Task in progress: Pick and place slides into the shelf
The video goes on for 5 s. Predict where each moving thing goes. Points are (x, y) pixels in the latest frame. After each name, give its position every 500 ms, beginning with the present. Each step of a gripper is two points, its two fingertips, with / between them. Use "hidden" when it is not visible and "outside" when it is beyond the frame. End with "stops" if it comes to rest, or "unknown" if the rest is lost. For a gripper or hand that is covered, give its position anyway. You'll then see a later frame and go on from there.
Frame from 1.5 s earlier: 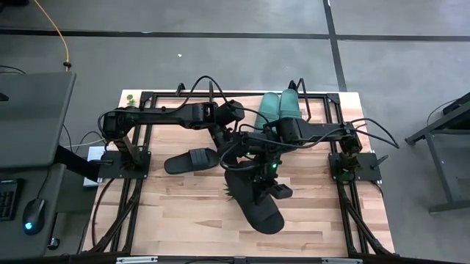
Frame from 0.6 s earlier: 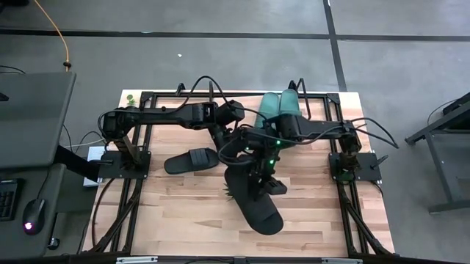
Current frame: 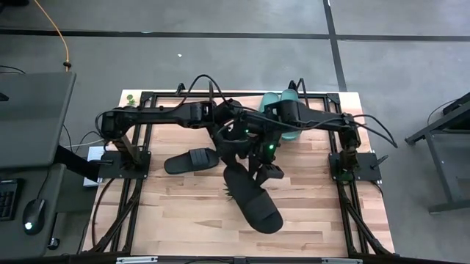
black slide sandal: (253, 198) (249, 188) (245, 179) (242, 165) (242, 146) (239, 133) (234, 121) (231, 111) (231, 111) (233, 111) (239, 116)
robot's left gripper: (237, 175)/(237, 175) (229, 171)/(229, 171) (225, 162)/(226, 163) (224, 150)/(225, 151) (223, 136)/(224, 137) (220, 132)/(222, 133) (216, 124)/(218, 124) (216, 121)/(218, 120) (221, 120)/(223, 119) (225, 124)/(226, 122) (233, 131)/(234, 130)
robot's right gripper: (255, 187)/(250, 178) (258, 179)/(253, 171) (252, 162)/(248, 154) (258, 132)/(256, 124) (266, 109)/(265, 101) (278, 98)/(276, 91) (284, 95)/(279, 87) (284, 95)/(279, 87) (284, 95)/(279, 88) (284, 95)/(279, 88) (283, 101)/(278, 94)

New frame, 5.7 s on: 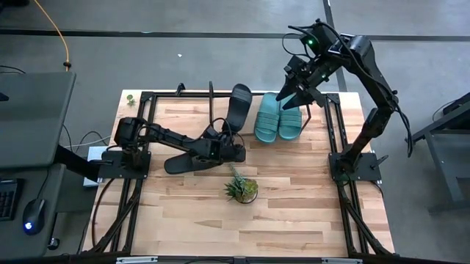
black slide sandal: (237, 112) (239, 114) (246, 114) stops
robot's left gripper: (232, 123)/(233, 121) (234, 122)/(235, 121) (242, 125)/(242, 124) (244, 126)/(244, 124) (247, 133)/(251, 127) (256, 144)/(262, 135) (266, 153)/(272, 146) (266, 146)/(272, 143) (248, 145)/(255, 146) (221, 142)/(230, 145) (201, 149)/(211, 153)
robot's right gripper: (282, 108)/(276, 101) (282, 108)/(276, 101) (282, 111)/(276, 104) (280, 118)/(274, 110) (280, 117)/(274, 109) (279, 117)/(274, 109) (279, 116)/(274, 108) (277, 118)/(272, 110) (264, 119)/(261, 110) (259, 116)/(258, 107) (254, 116)/(254, 107)

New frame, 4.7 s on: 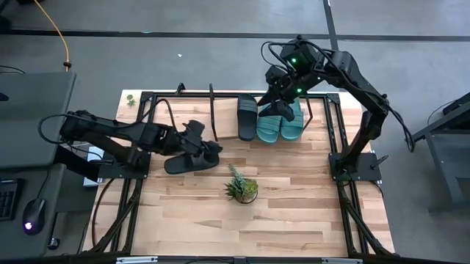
black slide sandal: (192, 161) (192, 161) (192, 161) (192, 161) (192, 161) (192, 161) (192, 161) (195, 158) (200, 155) (208, 147) (210, 134)
robot's left gripper: (213, 144)/(222, 148) (190, 149)/(202, 153) (187, 162)/(195, 163) (181, 162)/(188, 160) (182, 160)/(189, 156) (187, 155)/(193, 150) (195, 155)/(202, 150) (200, 154)/(204, 150) (203, 151)/(203, 151) (215, 141)/(215, 141) (218, 128)/(218, 128)
robot's right gripper: (258, 115)/(257, 106) (251, 117)/(250, 108) (249, 117)/(248, 109) (246, 121)/(245, 112) (245, 123)/(244, 114) (245, 123)/(244, 114) (245, 123)/(244, 114) (245, 123)/(244, 114) (245, 123)/(244, 114) (246, 123)/(245, 114) (248, 119)/(248, 109)

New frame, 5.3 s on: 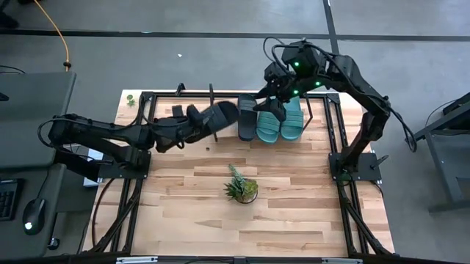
black slide sandal: (211, 122) (226, 114) (232, 105) (232, 103) (230, 104) (230, 106) stops
robot's left gripper: (215, 113)/(215, 113) (222, 99)/(222, 99) (231, 89)/(231, 89) (230, 91)/(230, 91) (226, 90)/(226, 90) (227, 95)/(227, 95) (227, 95)/(227, 95) (229, 93)/(229, 93) (226, 92)/(226, 92) (225, 92)/(225, 92) (227, 95)/(227, 95)
robot's right gripper: (252, 110)/(253, 100) (253, 109)/(255, 99) (255, 121)/(256, 110) (266, 125)/(266, 113) (271, 135)/(270, 122) (272, 137)/(270, 125) (272, 138)/(271, 125) stops

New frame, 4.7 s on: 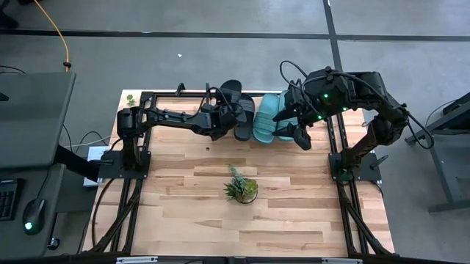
robot's left gripper: (225, 94)/(225, 93) (227, 95)/(227, 95) (229, 96)/(230, 94) (239, 95)/(241, 87) (237, 98)/(240, 90) (235, 100)/(238, 92) (239, 93)/(245, 85) (238, 99)/(242, 90) (231, 105)/(234, 98) (248, 94)/(251, 88) (255, 84)/(260, 81)
robot's right gripper: (273, 134)/(273, 122) (273, 134)/(273, 122) (273, 134)/(273, 122) (273, 133)/(273, 121) (273, 133)/(273, 121) (272, 132)/(273, 120) (272, 130)/(273, 118) (272, 130)/(273, 118) (272, 130)/(273, 118) (272, 127)/(273, 115) (279, 117)/(283, 106)

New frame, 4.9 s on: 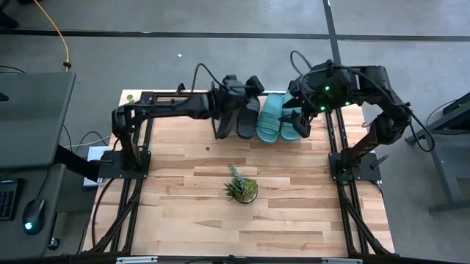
robot's left gripper: (255, 87)/(260, 83) (252, 73)/(256, 73) (218, 76)/(222, 78) (214, 87)/(218, 90) stops
robot's right gripper: (278, 121)/(281, 109) (273, 108)/(276, 98) (251, 124)/(254, 117) (246, 122)/(250, 117) (244, 119)/(248, 114) (235, 117)/(239, 112) (235, 119)/(238, 114) (230, 123)/(233, 118) (235, 123)/(240, 118) (230, 106)/(234, 101) (230, 111)/(234, 107)

